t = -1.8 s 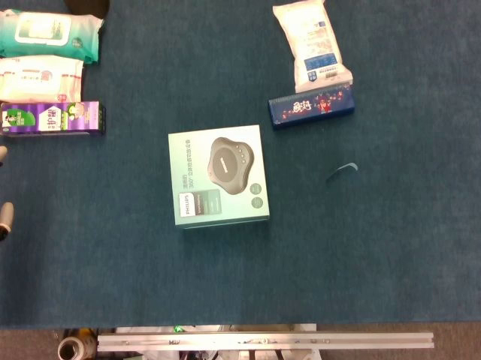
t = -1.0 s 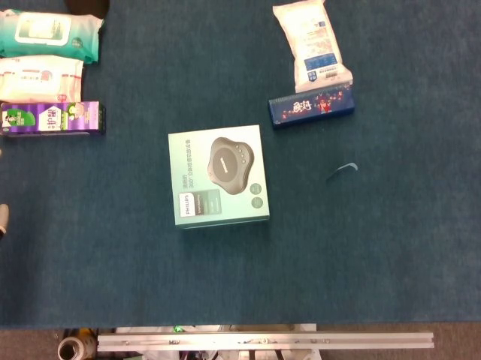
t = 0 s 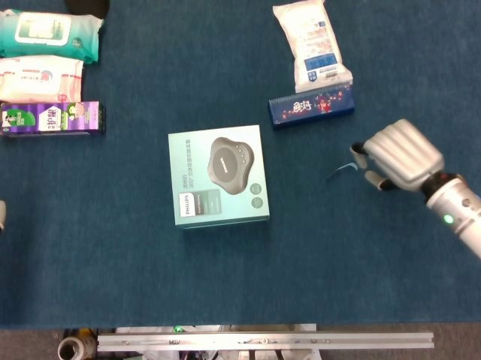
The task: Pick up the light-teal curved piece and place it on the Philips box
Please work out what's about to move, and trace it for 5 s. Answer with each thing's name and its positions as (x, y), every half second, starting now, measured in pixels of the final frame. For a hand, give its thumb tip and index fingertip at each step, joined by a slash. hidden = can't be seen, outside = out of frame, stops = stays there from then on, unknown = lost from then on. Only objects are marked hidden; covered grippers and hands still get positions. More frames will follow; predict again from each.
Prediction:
light-teal curved strip: (343, 169) (343, 169) (343, 169) (343, 169) (341, 171) (328, 170) (296, 164) (256, 158) (241, 158) (232, 164) (232, 173)
right robot hand: (368, 174)/(364, 167) (348, 181)/(340, 170) (341, 179)/(334, 170) (337, 177)/(331, 169) (336, 176)/(332, 170) (324, 173)/(322, 169) (291, 166)/(291, 161) (252, 158)/(252, 152) (236, 158)/(237, 151) (226, 160)/(229, 153) (227, 163)/(231, 152)

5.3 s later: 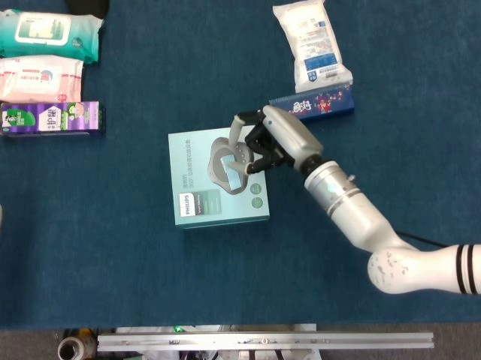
left robot hand: outside outside (56, 202)/(71, 153) (115, 205)/(146, 175) (158, 201)/(191, 180) (194, 197)/(225, 178) (208, 198)/(241, 180) (211, 202)/(243, 185) (210, 204)/(243, 188) (206, 204)/(238, 188) (204, 204)/(236, 188)
right robot hand: (229, 164)/(232, 146) (269, 136)/(266, 107) (350, 94)/(335, 81) (418, 78)/(392, 76) (446, 69)/(419, 64) (468, 56)/(442, 48) (479, 53)/(454, 43) (479, 53)/(459, 43) (479, 53)/(462, 42) stops

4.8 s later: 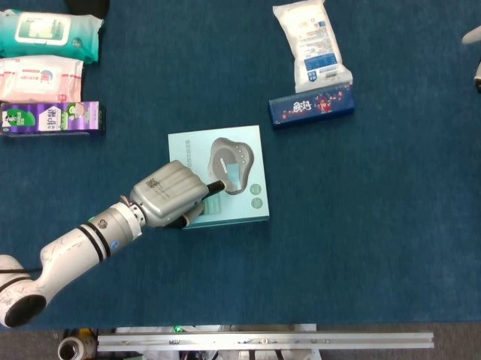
left robot hand: (203, 205)/(235, 188) (206, 203)/(237, 187) (206, 198)/(237, 184) (204, 195)/(236, 178) (204, 196)/(235, 178) (207, 200)/(239, 182) (207, 200)/(239, 183) (206, 202)/(237, 184) (205, 204)/(237, 186) (208, 202)/(240, 183) (208, 200)/(240, 181)
right robot hand: (479, 53)/(464, 41) (479, 54)/(469, 42) (479, 55)/(472, 43) (479, 55)/(474, 43) (479, 54)/(477, 42) (479, 54)/(478, 42) outside outside outside outside outside

